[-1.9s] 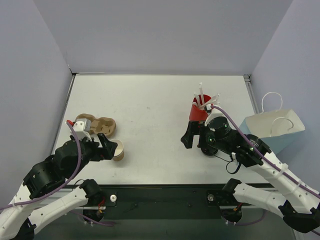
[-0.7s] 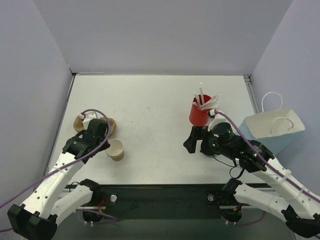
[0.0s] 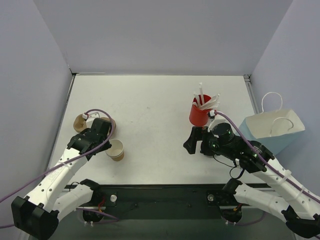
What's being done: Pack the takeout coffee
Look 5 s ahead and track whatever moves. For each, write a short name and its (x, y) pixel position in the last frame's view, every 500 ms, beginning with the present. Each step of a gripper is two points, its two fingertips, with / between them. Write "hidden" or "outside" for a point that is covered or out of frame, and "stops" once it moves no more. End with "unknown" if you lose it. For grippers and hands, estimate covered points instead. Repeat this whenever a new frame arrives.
outer brown paper cup: (115, 151) (115, 151) (116, 149) (115, 147) (119, 146) (126, 149) (130, 152) stops
inner brown paper cup: (115, 149) (115, 149) (115, 147) (115, 145) (119, 144) (126, 147) (130, 150) stops
robot's left gripper: (101, 146)/(106, 144) (102, 147)/(107, 145) (104, 146)/(104, 146) (104, 144)/(104, 144) (108, 145)/(108, 145) (112, 138)/(112, 138) (118, 142)/(118, 142) (121, 148)/(121, 148) stops
robot's right gripper: (184, 144)/(201, 143) (185, 144)/(201, 143) (186, 145)/(202, 143) (186, 146)/(202, 144) (184, 147)/(201, 145) (181, 148)/(197, 146) (166, 142)/(180, 142) (142, 144)/(150, 146) (141, 144)/(147, 147) (141, 146)/(146, 148) (140, 149)/(145, 150)

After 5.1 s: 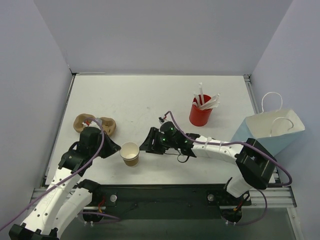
outer brown paper cup: (130, 155) (123, 154) (120, 153) (120, 151) (122, 147) (126, 145) (130, 152) (133, 153) (135, 153) stops
inner brown paper cup: (130, 152) (125, 152) (122, 153) (122, 150) (124, 147) (128, 145) (133, 153) (135, 153) (137, 153) stops
robot's left gripper: (120, 147)/(120, 147) (119, 147)/(119, 147) (119, 148)/(119, 148) (114, 149)/(114, 149) (113, 153)/(113, 153) (112, 147)/(115, 145) (125, 140)/(133, 139) (130, 145)/(138, 146) (134, 148)/(142, 149) stops
robot's right gripper: (140, 149)/(145, 151) (142, 156)/(147, 157) (137, 155)/(142, 155) (129, 154)/(132, 153) (127, 151)/(128, 151) (131, 151)/(131, 151) (138, 158)/(138, 158) (141, 159)/(141, 159) (143, 160)/(143, 160) stops

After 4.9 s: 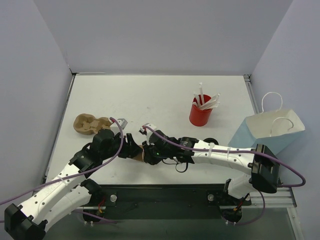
outer brown paper cup: (136, 152) (136, 152) (136, 152) (129, 148) (127, 145) (130, 143) hidden hidden (114, 138) (109, 147) (102, 153)
inner brown paper cup: (138, 153) (139, 153) (139, 152) (139, 149) (140, 144) (160, 138) (170, 137) (171, 136) (171, 139) stops
robot's left gripper: (135, 148)/(143, 149) (136, 150)/(144, 151) (136, 151)/(144, 151) (126, 150)/(134, 149) (117, 147)/(127, 146) (121, 144)/(134, 145) (128, 139)/(137, 142) (132, 140)/(132, 140) (104, 145)/(104, 145) (103, 156)/(103, 156) (98, 160)/(100, 157)
robot's right gripper: (145, 160)/(145, 160) (145, 160)/(145, 160) (146, 160)/(146, 160) (144, 156)/(144, 156) (142, 150)/(142, 150) (164, 143)/(164, 143) (171, 144)/(171, 144) (173, 145)/(173, 145) (174, 147)/(174, 147) stops

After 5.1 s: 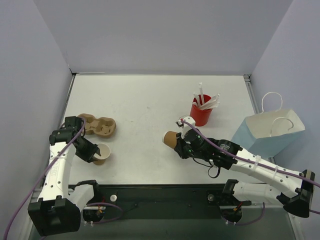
outer brown paper cup: (101, 154) (91, 156) (92, 157) stops
robot's left gripper: (96, 161)/(100, 156) (79, 148)/(89, 137) (85, 138)/(99, 131) (84, 135)/(99, 130) (79, 138)/(94, 132) (91, 134)/(106, 131) (115, 137)/(127, 139) stops
robot's right gripper: (175, 149)/(175, 149) (175, 147)/(175, 147) (174, 136)/(174, 136) (174, 141)/(174, 141) (170, 143)/(171, 139) (180, 134)/(184, 130) (213, 124)/(221, 124) (207, 112)/(214, 112) (214, 124)/(220, 125) (214, 143)/(220, 144) (213, 145)/(218, 147)

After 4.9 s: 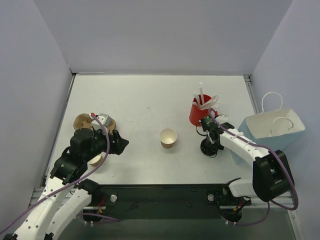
black plastic lid: (210, 146) (211, 147) (212, 147) (212, 146) (212, 146) (212, 144) (203, 134) (182, 129) (166, 131) (161, 132) (161, 132)
robot's left gripper: (116, 137)/(129, 141) (116, 137)/(129, 141) (116, 137)/(129, 141) (116, 137)/(129, 141) (116, 137)/(129, 141) (116, 137)/(129, 141) (117, 137)/(129, 141) (134, 125)/(140, 127) (143, 123)/(146, 129) (151, 129)/(153, 140) (158, 135)/(161, 145)
robot's right gripper: (213, 145)/(218, 147) (214, 145)/(220, 147) (214, 142)/(221, 145) (218, 143)/(224, 145) (218, 147)/(222, 148) (219, 146)/(221, 146) (213, 137)/(213, 137) (182, 126)/(183, 126) (166, 133)/(166, 133) (162, 133)/(162, 133) (161, 134)/(161, 134)

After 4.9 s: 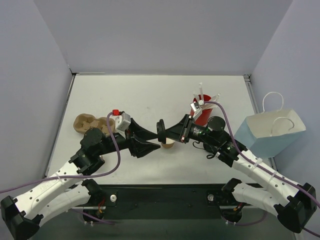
inner brown paper cup: (168, 138) (168, 138) (168, 138) (168, 138) (168, 138) (168, 138) (165, 138) (155, 143) stops
black plastic lid: (161, 131) (160, 132) (160, 132) (160, 132) (144, 134) (129, 135) (118, 137) (120, 138) (132, 134) (152, 136) (154, 142)
robot's left gripper: (158, 135)/(160, 145) (156, 132)/(160, 142) (156, 132)/(159, 141) (157, 137)/(157, 137) (148, 131)/(148, 131) (129, 135)/(129, 135) (121, 137)/(121, 137) (123, 139)/(123, 139) (135, 135)/(135, 135) (157, 135)/(157, 135) (159, 142)/(159, 142)
robot's right gripper: (161, 134)/(161, 134) (160, 134)/(160, 134) (159, 135)/(159, 136) (159, 136)/(160, 137) (175, 134)/(182, 135) (177, 136)/(184, 136) (171, 139)/(174, 139) (161, 145)/(163, 144) (162, 139)/(175, 138) (185, 139)/(202, 141) (187, 139)/(204, 141)

